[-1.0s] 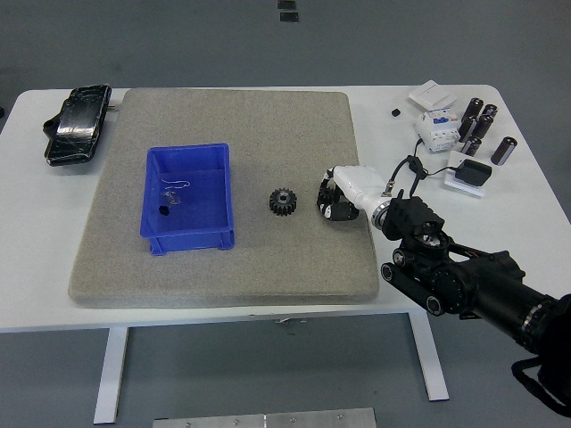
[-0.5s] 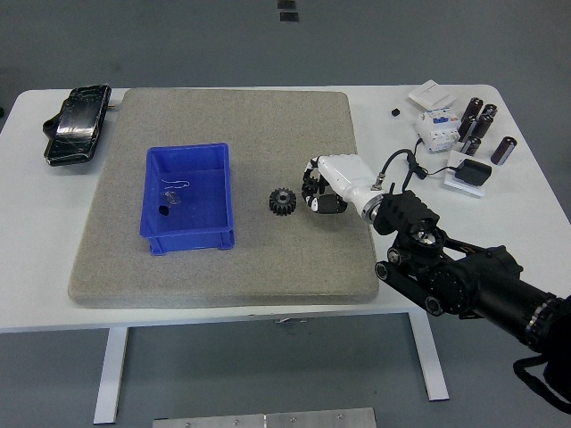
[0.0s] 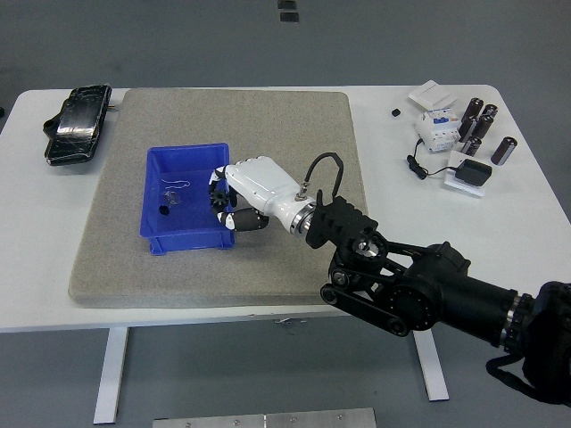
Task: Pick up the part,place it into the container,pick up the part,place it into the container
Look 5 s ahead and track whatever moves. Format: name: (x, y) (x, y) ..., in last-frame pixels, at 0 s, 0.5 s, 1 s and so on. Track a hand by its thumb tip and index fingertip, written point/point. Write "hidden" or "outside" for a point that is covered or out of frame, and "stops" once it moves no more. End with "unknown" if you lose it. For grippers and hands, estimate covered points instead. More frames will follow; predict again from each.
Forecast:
small black gear: (219, 199) (207, 209) (197, 219) (193, 217) (193, 217) (191, 217) stops
large black gear: hidden hidden hidden (283, 202) (283, 202) (281, 202) (278, 202) (255, 193) (207, 182) (196, 203) (200, 209)
white and black robot hand: (219, 214)/(212, 190) (208, 222)/(199, 193) (211, 220)/(206, 185) (252, 208)/(258, 172) (275, 216)/(283, 182) (276, 219)/(283, 187) (277, 217)/(278, 188) (256, 210)/(254, 177) (213, 202)/(206, 163) (202, 223)/(193, 183) (202, 224)/(196, 187)

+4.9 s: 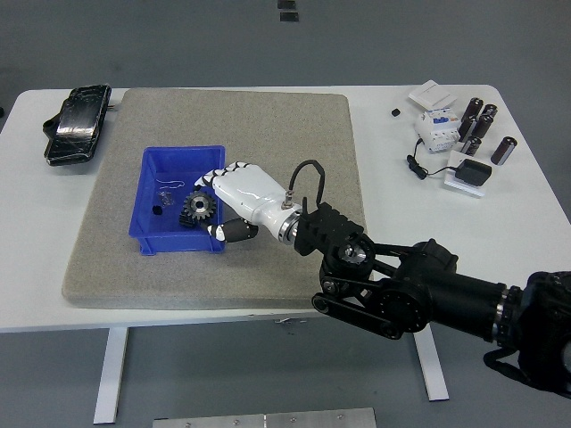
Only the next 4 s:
large black gear: (200, 207) (203, 216) (205, 222) stops
white and black robot hand: (202, 224)/(195, 187) (203, 226)/(196, 188) (199, 222)/(195, 177) (197, 190)/(206, 135) (285, 129)/(305, 88) (370, 123)/(386, 95) (394, 134)/(406, 112) (416, 137)/(426, 120) (428, 133)/(438, 116)

